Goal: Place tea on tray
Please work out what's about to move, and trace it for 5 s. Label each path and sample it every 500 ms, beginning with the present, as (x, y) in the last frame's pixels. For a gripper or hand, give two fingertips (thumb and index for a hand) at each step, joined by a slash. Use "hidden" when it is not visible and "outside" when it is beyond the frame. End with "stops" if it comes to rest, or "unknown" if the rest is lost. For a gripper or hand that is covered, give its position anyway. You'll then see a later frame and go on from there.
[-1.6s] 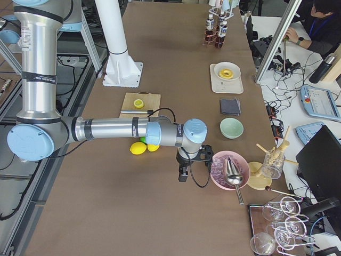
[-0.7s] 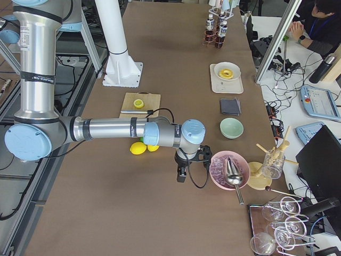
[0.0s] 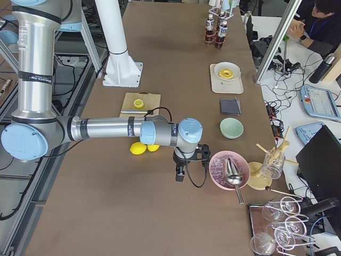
hand on the left: (295, 21)/(289, 26) (295, 19)/(290, 26) (295, 19)/(290, 26) (293, 22)/(289, 28) (291, 26)/(287, 30) stops
robot's left gripper: outside outside outside outside outside/(208, 1) (212, 7)/(211, 12) (213, 11)/(211, 16) (212, 14)/(211, 18) stops

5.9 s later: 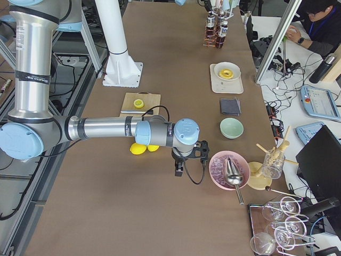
tea bottle with white cap: (210, 25) (210, 16) (209, 15) (207, 24) (203, 36) (194, 53) (189, 63) stops
robot's left gripper: (212, 13)/(212, 15) (212, 4)/(211, 6) outside (211, 6)/(209, 7) (204, 26)/(201, 28) (192, 46)/(190, 49) (190, 53)/(187, 56) (189, 55)/(186, 57) (189, 54)/(185, 57) (194, 46)/(186, 52) (199, 27)/(194, 32)

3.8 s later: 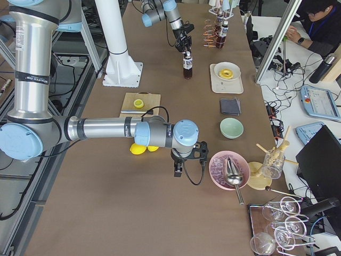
robot's left gripper: (189, 55)/(186, 57) (191, 50)/(184, 56) (198, 34)/(192, 39) (197, 19)/(193, 24) (200, 2)/(195, 7) outside outside stops
robot's right gripper: (178, 153)/(177, 172) (178, 153)/(177, 172) (178, 153)/(177, 172) (178, 154)/(177, 173) (178, 154)/(177, 173) (178, 154)/(177, 173) (182, 147)/(183, 165) (191, 125)/(194, 142) (198, 87)/(202, 102) (193, 62)/(194, 73) (188, 45)/(187, 54)

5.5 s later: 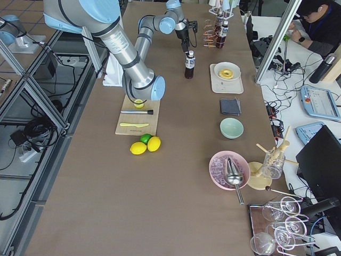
tea bottle with white cap: (190, 65) (190, 65) (190, 65) (193, 64) (197, 63) (213, 65) (229, 68) (230, 72) (231, 76) stops
robot's right gripper: (189, 47)/(188, 55) (190, 49)/(190, 56) (192, 51)/(192, 57) (192, 51)/(192, 57) (196, 52)/(196, 55) (213, 49)/(214, 52) (235, 53)/(235, 56) (239, 61)/(239, 64) (238, 62)/(238, 65) (237, 63)/(237, 66) (236, 64)/(236, 67)

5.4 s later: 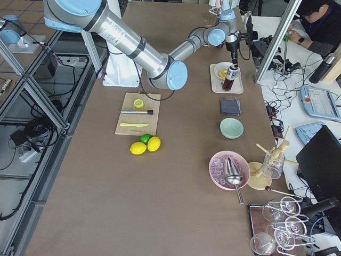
robot's left gripper: outside outside outside outside outside outside outside outside outside/(181, 0) stops
robot's right gripper: (236, 64)/(236, 67) (236, 63)/(236, 68) (238, 55)/(238, 64) (231, 63)/(232, 73) (215, 93)/(218, 105) (194, 138)/(198, 153) (177, 168)/(178, 186) (173, 173)/(172, 192) stops

